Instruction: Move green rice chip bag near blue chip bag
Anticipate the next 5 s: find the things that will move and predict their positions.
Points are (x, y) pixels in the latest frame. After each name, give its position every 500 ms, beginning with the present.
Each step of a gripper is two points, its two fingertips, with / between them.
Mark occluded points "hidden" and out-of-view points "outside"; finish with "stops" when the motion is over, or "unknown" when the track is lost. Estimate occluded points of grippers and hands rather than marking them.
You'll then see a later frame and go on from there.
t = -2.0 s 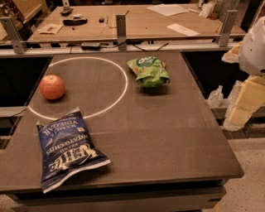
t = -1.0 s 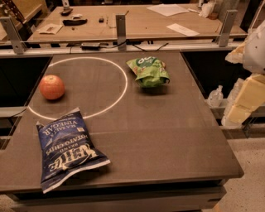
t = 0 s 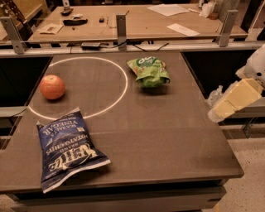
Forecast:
robot gripper: (212, 118)/(237, 73) (204, 117)/(236, 79) (198, 119)/(225, 81) (196, 121)/(217, 79) (196, 122)/(217, 78) (189, 119)/(213, 74) (179, 114)/(207, 70) (169, 105)/(199, 66) (158, 99)/(188, 65) (150, 97)/(178, 65) (145, 94)/(167, 67)

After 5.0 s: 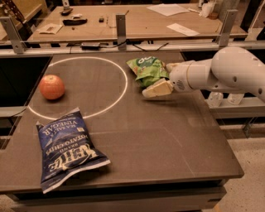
green rice chip bag: (149, 72) (144, 72) (139, 73) (140, 71) (138, 77) (135, 87) (133, 97) (129, 104) (123, 113) (117, 120) (113, 122)
blue potato chip bag: (68, 149) (68, 149) (68, 149) (68, 149) (68, 149) (68, 149) (68, 149) (67, 150) (63, 151) (57, 153) (53, 154)
robot gripper: (145, 94)/(167, 67) (144, 91)/(160, 70) (143, 87)/(152, 72) (147, 82)/(155, 70) (149, 87)/(156, 73) (149, 95)/(154, 79) (149, 105)/(153, 86) (146, 111)/(149, 91) (142, 118)/(143, 97) (138, 124)/(136, 101) (135, 126)/(132, 103)

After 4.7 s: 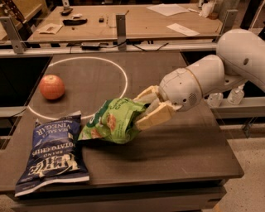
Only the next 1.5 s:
green rice chip bag: (115, 121) (113, 123) (113, 128) (114, 136)
robot gripper: (136, 125)/(134, 102) (134, 126)/(132, 103) (139, 133)/(131, 97) (147, 143)/(132, 88)

